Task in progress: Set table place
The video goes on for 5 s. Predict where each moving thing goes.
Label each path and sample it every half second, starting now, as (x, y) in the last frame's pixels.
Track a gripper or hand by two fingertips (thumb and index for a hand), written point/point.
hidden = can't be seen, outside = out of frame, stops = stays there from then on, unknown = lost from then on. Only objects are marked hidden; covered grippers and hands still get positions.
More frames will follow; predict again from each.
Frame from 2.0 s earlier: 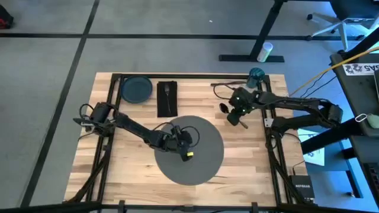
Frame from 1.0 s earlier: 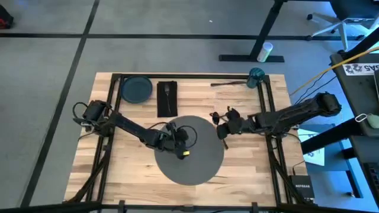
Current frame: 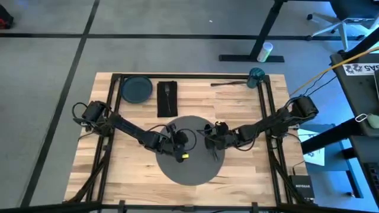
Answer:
left gripper: (174, 147)/(171, 152) (174, 147)/(171, 152) (174, 147)/(171, 152) (173, 147)/(170, 153) (173, 146)/(169, 156) (172, 146)/(167, 159) (169, 146)/(164, 161) (168, 145)/(164, 159) (170, 142)/(166, 155) (173, 139)/(169, 149) (177, 134)/(174, 141)
right gripper: (213, 143)/(210, 144) (216, 143)/(213, 144) (217, 142)/(214, 145) (218, 141)/(215, 146) (219, 138)/(217, 148) (220, 135)/(218, 150) (221, 134)/(220, 151) (221, 133)/(220, 151) (222, 129)/(220, 148) (223, 115)/(220, 132) (224, 94)/(222, 110)

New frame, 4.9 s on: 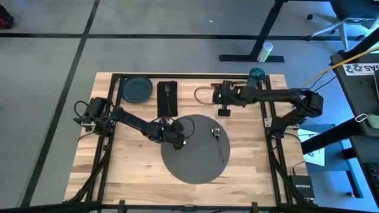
metal table knife: (229, 83) (229, 83) (229, 83) (229, 83) (227, 84) (222, 89) (219, 95) hidden (214, 96) stops
left gripper: (176, 135)/(174, 143) (178, 129)/(175, 135) (179, 123)/(177, 128) (180, 117)/(179, 121) (180, 119)/(179, 123) (179, 121)/(178, 125) (179, 121)/(178, 125) stops
right gripper: (224, 95)/(222, 111) (224, 90)/(222, 104) (224, 85)/(221, 97) (224, 79)/(221, 91) (223, 82)/(221, 88) (220, 89)/(220, 93) (217, 94)/(219, 98) (218, 96)/(218, 99) (216, 97)/(214, 99) stops

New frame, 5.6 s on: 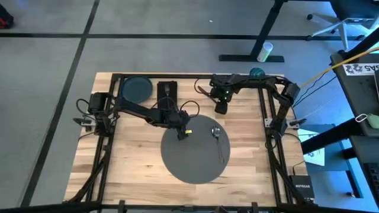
metal table knife: (211, 98) (210, 96) (207, 101) (206, 102) (206, 104) (206, 105) (206, 105) (205, 105) (203, 106) stops
right gripper: (217, 101)/(215, 103) (216, 99)/(214, 102) (214, 102)/(213, 104) (214, 102)/(213, 105) (215, 105)/(213, 108) (215, 108)/(213, 111) stops

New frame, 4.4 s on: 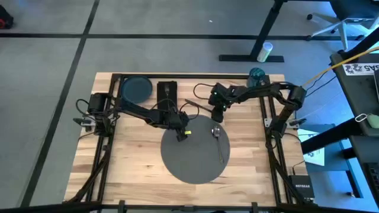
left gripper: (178, 124)/(176, 128) (178, 124)/(176, 128) (178, 124)/(176, 128) (178, 124)/(176, 128) (178, 124)/(176, 128) (178, 122)/(177, 127) (182, 109)/(180, 120) (185, 105)/(182, 120) (187, 104)/(184, 119) stops

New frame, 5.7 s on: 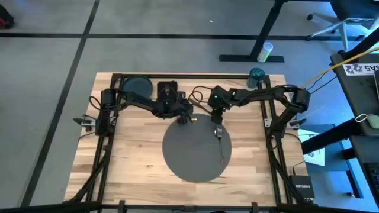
left gripper: (188, 102)/(186, 118) (188, 103)/(185, 118) (187, 104)/(185, 119) (184, 107)/(183, 119) (180, 111)/(179, 120) (178, 112)/(177, 121) (178, 111)/(176, 121) (178, 110)/(176, 121) (178, 109)/(176, 121) (179, 105)/(178, 119) (181, 102)/(179, 117)
right gripper: (214, 114)/(212, 117) (212, 112)/(210, 115) (210, 110)/(209, 113) (210, 109)/(209, 112) (211, 109)/(209, 112) (211, 109)/(210, 112) (210, 109)/(210, 112) (211, 108)/(211, 111) (212, 106)/(212, 109) (212, 106)/(212, 108) (208, 106)/(208, 109)

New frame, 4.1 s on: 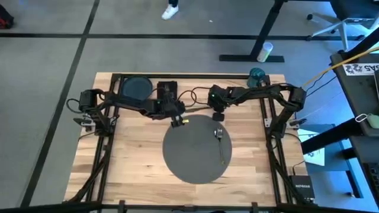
metal table knife: (200, 109) (199, 109) (196, 110) (194, 111) (193, 111) (192, 111) (189, 112) stops
left gripper: (178, 108)/(176, 120) (180, 104)/(178, 119) (181, 102)/(179, 117) (182, 102)/(180, 117) (183, 102)/(181, 116) (184, 102)/(181, 116) (184, 102)/(182, 116) (184, 103)/(182, 116) (184, 104)/(182, 116) (184, 104)/(182, 116) (182, 102)/(181, 114)
right gripper: (213, 106)/(213, 109) (212, 105)/(212, 108) (207, 107)/(207, 110) (204, 107)/(205, 110) (202, 107)/(203, 110) (200, 108)/(201, 111) (197, 108)/(198, 111) stops
hand on the left: outside outside outside outside outside (137, 18)/(134, 22) (175, 42)/(172, 46) (231, 57)/(223, 60) (293, 62)/(281, 63) outside outside

